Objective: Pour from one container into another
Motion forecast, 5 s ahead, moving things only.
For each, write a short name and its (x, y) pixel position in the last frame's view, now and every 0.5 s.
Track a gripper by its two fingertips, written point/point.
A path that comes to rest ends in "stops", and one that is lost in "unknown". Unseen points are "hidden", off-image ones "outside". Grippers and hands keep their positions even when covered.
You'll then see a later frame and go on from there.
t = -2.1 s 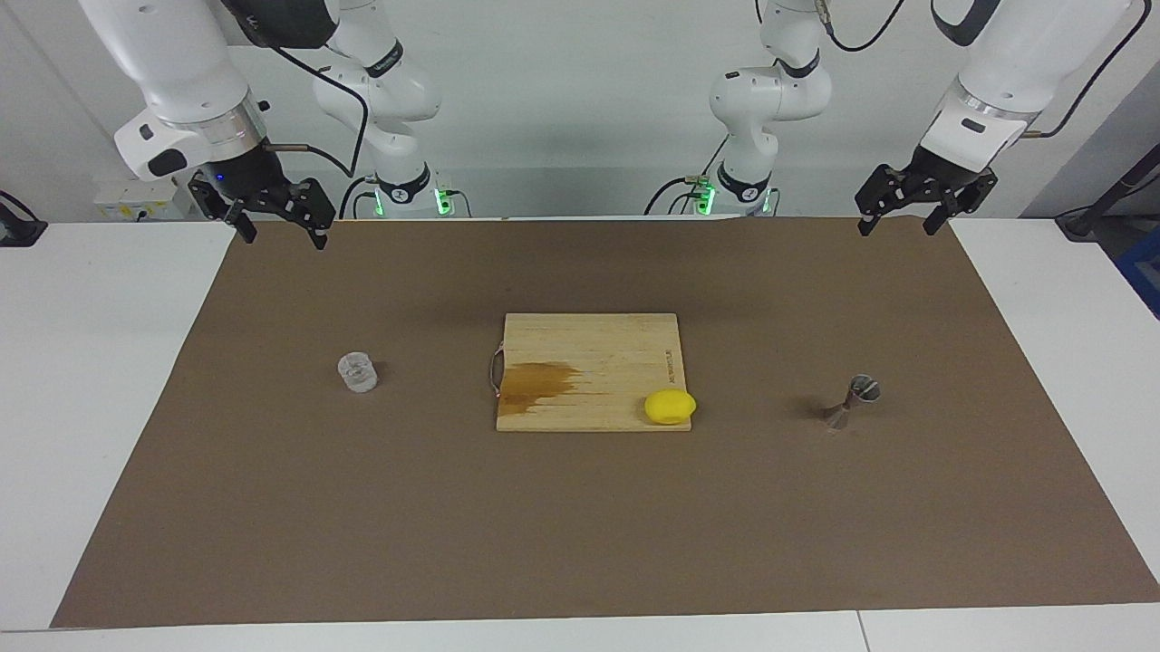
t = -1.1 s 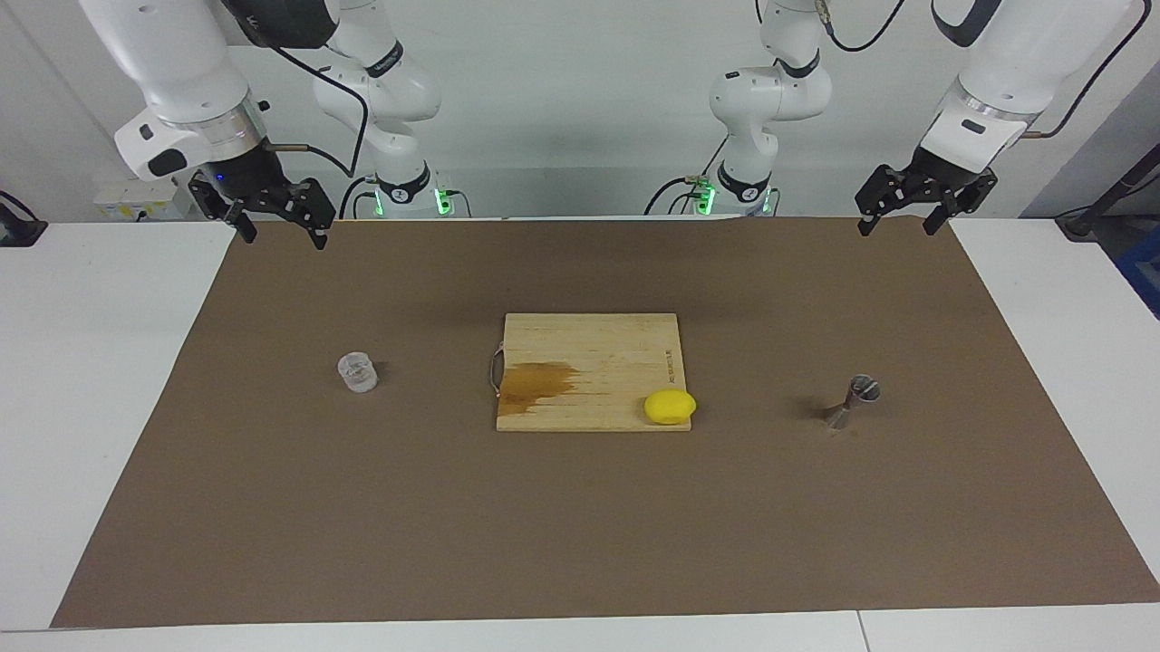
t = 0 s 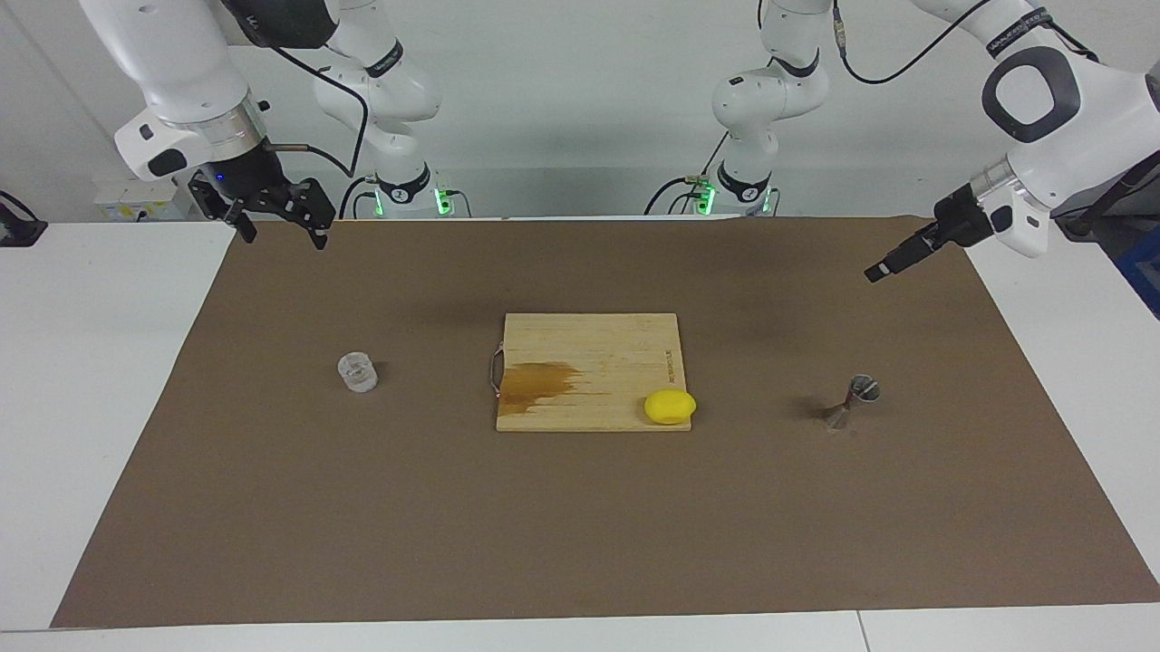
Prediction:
metal jigger: (854, 402) (854, 402) (854, 402) (854, 402) (854, 402) (854, 402) (854, 402) (854, 402) (854, 402) (854, 403) (823, 397)
robot's left gripper: (872, 276)/(893, 259) (896, 325)/(873, 289) (915, 361)/(868, 324) (903, 380)/(858, 345) (890, 398)/(844, 364) (883, 399)/(845, 372) (879, 399)/(844, 375) (883, 403)/(847, 380) (883, 404)/(848, 382) (878, 403)/(851, 386) (860, 401)/(834, 381)

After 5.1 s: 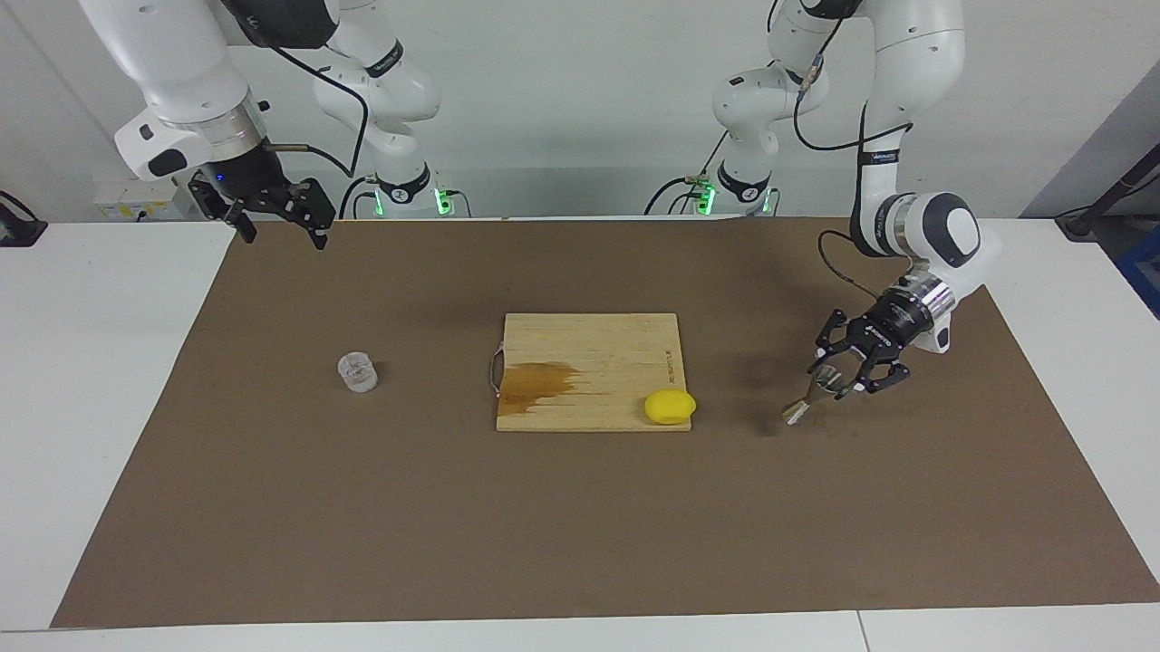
metal jigger: (812, 395) (696, 373) (583, 355) (550, 364) stops
robot's left gripper: (843, 397)/(819, 375) (713, 377)/(694, 350) (595, 361)/(579, 335) (555, 368)/(542, 343) (546, 371)/(534, 346) (546, 373)/(535, 348) (558, 381)/(537, 336) (556, 372)/(535, 327) (659, 387)/(630, 349) (740, 406)/(719, 381) (797, 403)/(798, 379)
robot's right gripper: (254, 237)/(320, 243) (254, 237)/(319, 243) (250, 232)/(314, 241) (272, 242)/(313, 271) (301, 294)/(313, 334) (319, 342)/(324, 385) (330, 344)/(330, 386) (343, 354)/(342, 396) (352, 356)/(351, 397) (358, 355)/(358, 394) (366, 363)/(364, 391)

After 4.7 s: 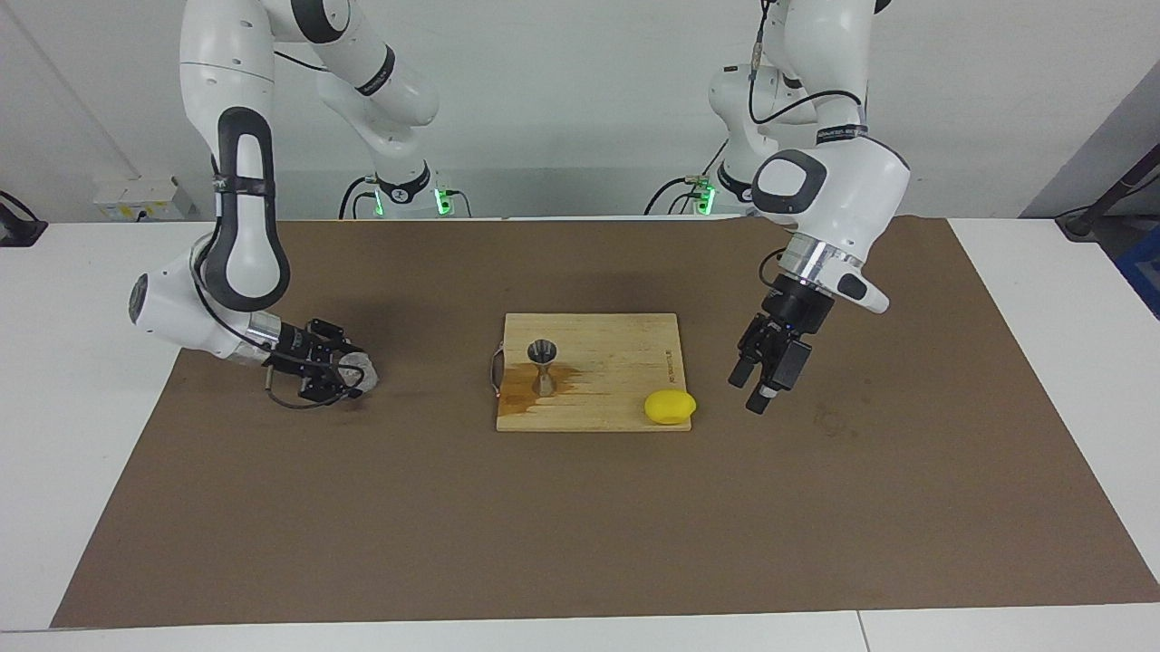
small clear glass: (357, 371) (357, 371) (364, 364) (415, 351) (464, 340) (495, 338) (505, 341) stops
robot's left gripper: (768, 408)/(752, 387) (802, 390)/(820, 366) (822, 325)/(873, 316) (845, 266)/(902, 263) (860, 229)/(919, 228) (859, 233)/(919, 234) stops
robot's right gripper: (361, 356)/(360, 393) (370, 365)/(368, 387) (377, 358)/(373, 382) (431, 346)/(426, 371) (475, 338)/(472, 364) (491, 338)/(490, 362) (507, 339)/(508, 362) (514, 341)/(520, 362) stops

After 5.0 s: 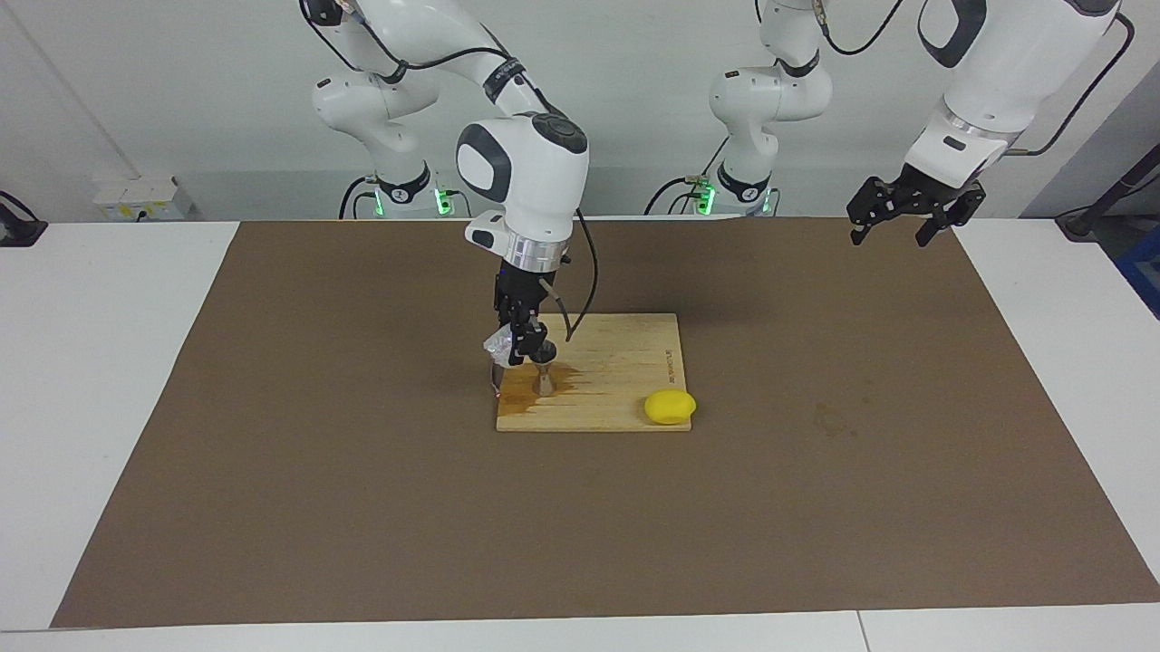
small clear glass: (506, 344) (510, 338) (513, 338) (505, 342) (478, 352) (433, 362) (387, 368) (353, 370) stops
robot's right gripper: (509, 339)/(519, 360) (513, 335)/(522, 356) (518, 334)/(525, 355) (511, 336)/(514, 360) (482, 349)/(480, 375) (434, 360)/(430, 386) (386, 362)/(379, 386) (361, 363)/(355, 386) (355, 369)/(350, 391) (358, 366)/(353, 389) (355, 353)/(345, 394)

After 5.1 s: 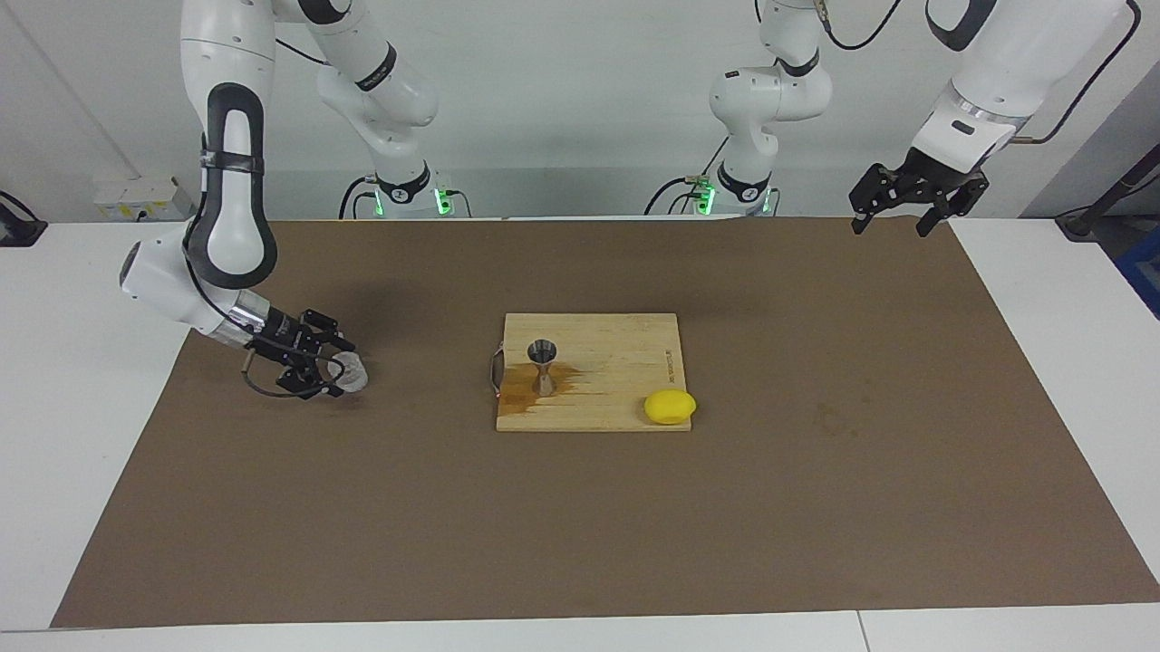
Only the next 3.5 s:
robot's right gripper: (352, 352)/(342, 393) (359, 343)/(358, 381) (366, 339)/(403, 358) (312, 328)/(362, 340) (242, 256)/(303, 267) (245, 237)/(310, 243) stops

